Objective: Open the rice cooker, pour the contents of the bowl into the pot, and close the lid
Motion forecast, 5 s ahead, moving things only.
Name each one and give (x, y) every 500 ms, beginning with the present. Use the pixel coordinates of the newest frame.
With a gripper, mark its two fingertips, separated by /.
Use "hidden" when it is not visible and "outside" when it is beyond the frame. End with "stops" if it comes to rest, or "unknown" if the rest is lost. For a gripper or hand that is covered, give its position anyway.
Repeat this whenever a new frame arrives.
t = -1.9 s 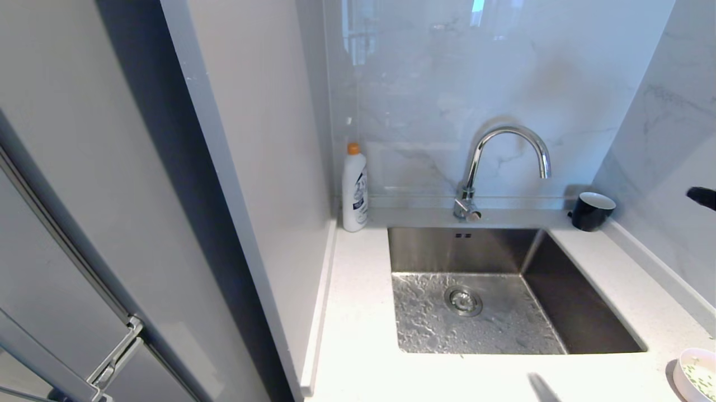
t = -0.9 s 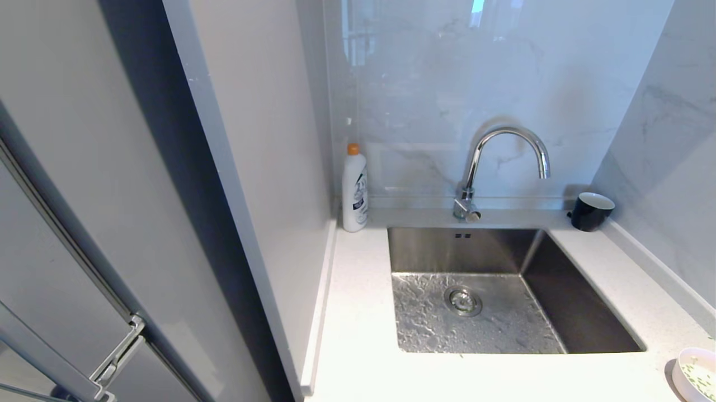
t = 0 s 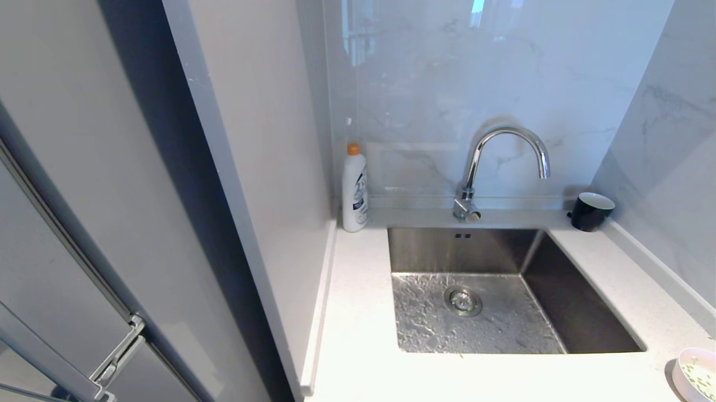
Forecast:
pink bowl with green grains: (700, 377) (700, 377) (700, 375) (677, 348) (658, 324) (607, 308) (504, 279) (413, 263) (337, 261) (337, 261) (358, 260)

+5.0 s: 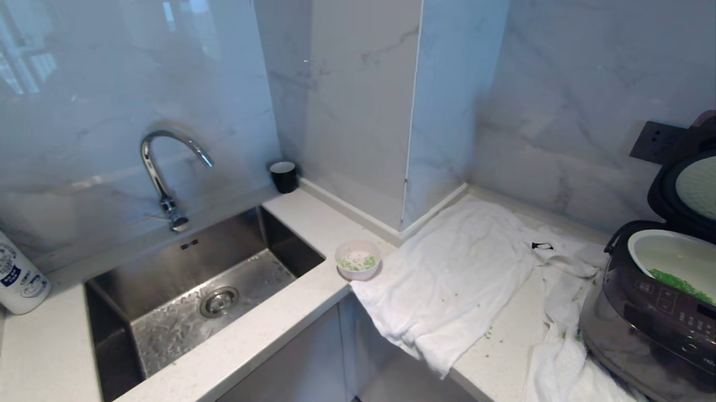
robot's right gripper: outside outside outside (542, 240)/(543, 240) (427, 247)/(428, 247) (399, 259)/(400, 259) (400, 278)/(401, 278) (391, 267)/(405, 268) (382, 266)/(411, 269) (383, 277)/(409, 275) (396, 278)/(397, 278)

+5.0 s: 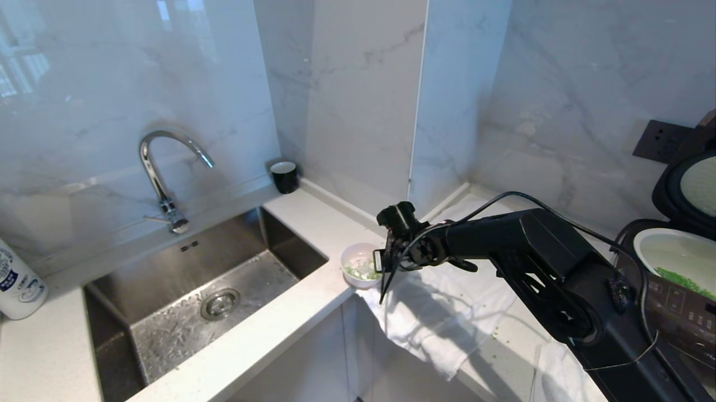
pink bowl with green grains: (364, 266) (367, 266) (379, 264) (391, 273) (402, 277) (403, 278) (402, 278) (400, 277) (399, 278) (403, 280) (414, 282)
robot's right gripper: (396, 278)/(397, 278) (400, 274)/(401, 274) (409, 265)/(409, 265) (423, 288)/(424, 289) (435, 287)/(436, 287) (421, 285)/(444, 289) (410, 291)/(444, 293) (428, 294)/(429, 294) (428, 294)/(429, 294) (436, 292)/(437, 293) (445, 295)/(446, 295)

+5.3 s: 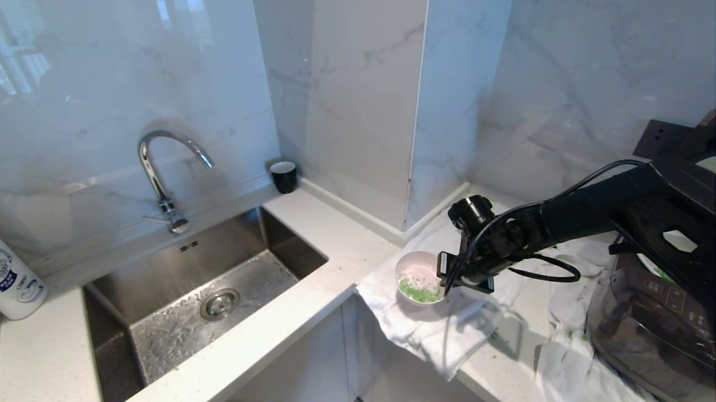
pink bowl with green grains: (423, 284) (439, 292) (484, 318) (543, 352) (590, 376) (629, 385) (658, 395) (679, 401) (696, 401) (715, 401) (715, 401)
robot's right gripper: (453, 298)/(454, 299) (468, 310)/(469, 310) (508, 334)/(509, 335) (576, 376)/(577, 376) outside outside outside outside outside outside outside

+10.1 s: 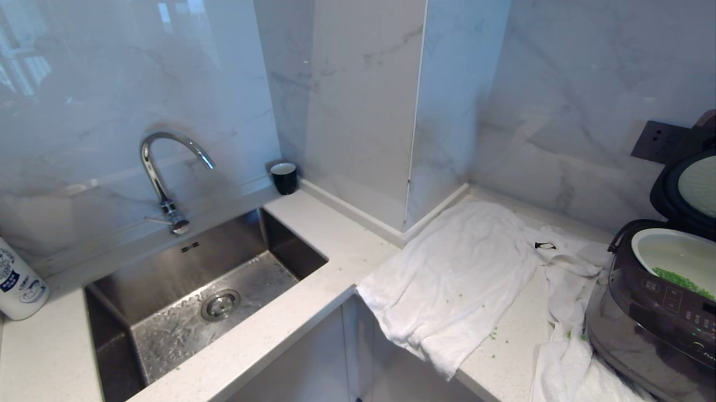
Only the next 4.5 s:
robot's right gripper: outside outside outside outside outside outside outside outside (649, 349)/(649, 348) (694, 301)/(695, 300)

